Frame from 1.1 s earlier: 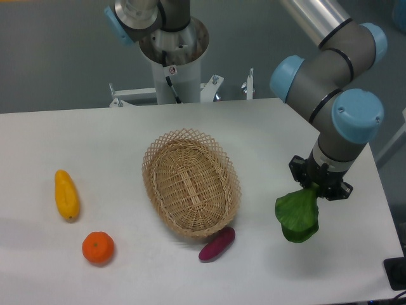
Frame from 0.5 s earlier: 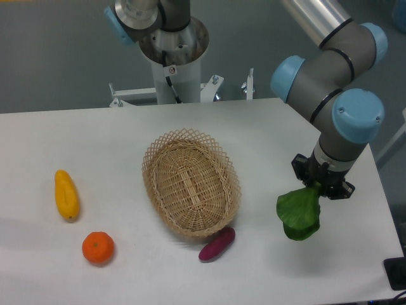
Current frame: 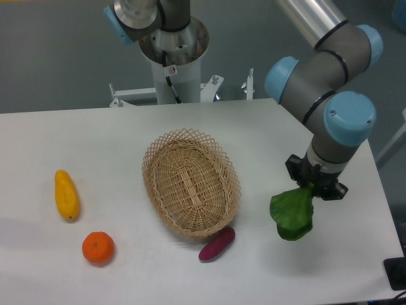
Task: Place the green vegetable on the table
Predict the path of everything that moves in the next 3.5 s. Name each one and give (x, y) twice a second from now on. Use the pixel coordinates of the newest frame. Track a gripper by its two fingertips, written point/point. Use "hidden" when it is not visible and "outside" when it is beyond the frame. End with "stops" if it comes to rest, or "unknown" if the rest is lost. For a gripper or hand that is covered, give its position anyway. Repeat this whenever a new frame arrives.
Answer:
green leafy bok choy: (295, 209) (283, 213) (270, 217) (269, 226) (267, 234) (266, 238) stops
gripper: (310, 194)/(306, 192) (287, 191)/(284, 189) (281, 200)/(278, 199) (279, 211)/(276, 210) (288, 217)/(262, 207) (297, 220)/(263, 206) (315, 216)/(280, 200) (340, 207)/(304, 188)

